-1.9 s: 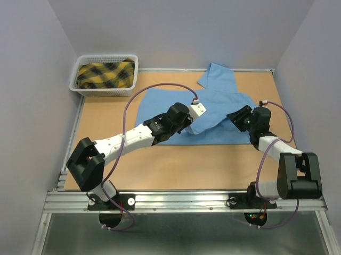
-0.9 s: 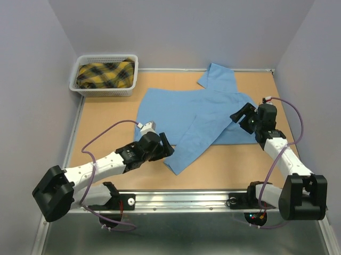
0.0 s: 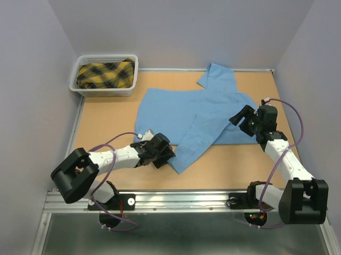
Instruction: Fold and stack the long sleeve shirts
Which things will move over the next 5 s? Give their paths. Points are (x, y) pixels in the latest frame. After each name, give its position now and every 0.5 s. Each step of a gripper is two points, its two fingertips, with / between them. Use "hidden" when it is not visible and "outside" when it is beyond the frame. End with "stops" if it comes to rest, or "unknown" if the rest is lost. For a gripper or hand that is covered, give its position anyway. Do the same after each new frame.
robot's left gripper: (166, 162)/(174, 155) (172, 161)/(172, 161) (170, 157)/(170, 157) (170, 154)/(170, 154) (170, 154)/(170, 154) (170, 153)/(170, 153) (165, 153)/(176, 142) (172, 157)/(179, 145) (181, 151)/(186, 138) (185, 150)/(187, 136) (183, 147)/(184, 136)
robot's right gripper: (230, 119)/(239, 126) (230, 119)/(240, 125) (226, 121)/(235, 127) (205, 150)/(213, 157) (195, 153)/(198, 157) (195, 153)/(195, 153) (191, 136)/(191, 136) (190, 129)/(190, 129) (189, 127)/(189, 127) stops

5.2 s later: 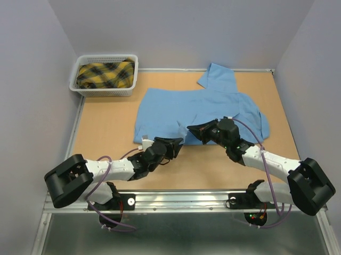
robot's left gripper: (182, 143)/(182, 138) (176, 140)/(176, 140) (158, 130)/(158, 130) (170, 112)/(170, 112) (177, 98)/(177, 98) (180, 91)/(180, 91) (167, 118)/(167, 118) (156, 121)/(156, 121) (173, 84)/(173, 84) (153, 119)/(153, 119) (151, 136)/(151, 136)
robot's right gripper: (188, 126)/(188, 126) (188, 128)/(188, 128) (196, 128)/(202, 137) (228, 124)/(235, 134) (236, 120)/(242, 129) (235, 116)/(239, 123) (233, 118)/(237, 124) (233, 117)/(236, 123) (234, 115)/(237, 122) (233, 119)/(237, 125) (233, 118)/(237, 124)

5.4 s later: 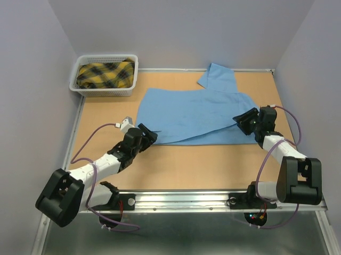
robot's left gripper: (148, 141)/(156, 134) (144, 131)/(153, 123) (146, 135)/(152, 130) (149, 131)/(149, 131) (148, 125)/(148, 125) (147, 122)/(147, 122) (137, 127)/(150, 119) (158, 119)/(168, 114) (158, 130)/(166, 124) (157, 133)/(165, 127) (157, 135)/(164, 129)
robot's right gripper: (233, 118)/(237, 124) (234, 117)/(238, 123) (234, 119)/(239, 124) (235, 120)/(239, 125) (239, 131)/(242, 137) (240, 131)/(243, 137) (240, 124)/(243, 130) (219, 108)/(221, 113) (236, 121)/(237, 126) (236, 111)/(237, 116) (195, 110)/(198, 114)

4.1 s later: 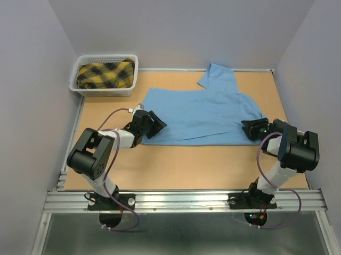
light blue long sleeve shirt: (202, 114) (201, 115) (200, 117) (200, 118) (200, 119) stops
robot's left gripper: (158, 131)/(165, 125) (157, 134)/(165, 128) (157, 135)/(164, 129) (156, 138)/(163, 132) (154, 140)/(162, 134) (153, 140)/(161, 134) (146, 136)/(157, 129) (147, 139)/(157, 132) (143, 144)/(153, 136) (140, 142)/(150, 135) (142, 151)/(151, 143)
robot's right gripper: (242, 121)/(243, 127) (226, 107)/(228, 112) (194, 114)/(197, 118) (209, 114)/(211, 118) (229, 110)/(231, 115) (237, 125)/(239, 130) (250, 123)/(251, 129) (251, 126)/(253, 133) (254, 137)/(256, 144) (253, 130)/(255, 137) (246, 131)/(249, 138)

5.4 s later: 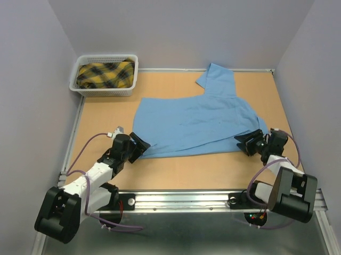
light blue long sleeve shirt: (199, 121) (199, 122) (199, 122) (199, 124) (200, 132) stops
robot's left gripper: (140, 153)/(149, 145) (139, 154)/(148, 146) (147, 127)/(157, 121) (158, 139)/(168, 134) (150, 153)/(160, 147) (135, 115)/(149, 111) (139, 102)/(152, 104) (144, 103)/(153, 108) (145, 106)/(154, 112) (144, 104)/(153, 110) (143, 105)/(152, 109)
robot's right gripper: (235, 136)/(236, 143) (244, 140)/(247, 147) (235, 118)/(240, 124) (229, 128)/(236, 132) (233, 142)/(240, 147) (239, 110)/(249, 114) (236, 107)/(249, 112) (234, 107)/(247, 112) stops

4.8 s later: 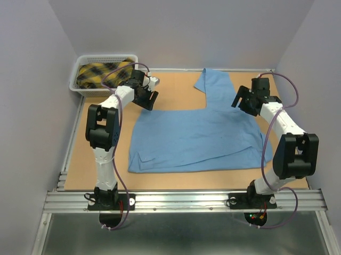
robot's left gripper: (143, 105)/(152, 109) (141, 105)/(150, 109) (142, 109)/(150, 113) (146, 110)/(147, 110) (147, 110)/(147, 110) (147, 110)/(147, 110) (147, 111)/(147, 111) (147, 111)/(147, 111) (146, 111)/(146, 111) stops
robot's right gripper: (234, 106)/(247, 111) (234, 105)/(247, 111) (234, 105)/(247, 111) (236, 107)/(249, 111) (236, 106)/(245, 109) (233, 104)/(242, 107) (229, 105)/(239, 105) (229, 103)/(229, 103) (233, 92)/(233, 92) (233, 89)/(244, 91) (246, 111)/(254, 118)

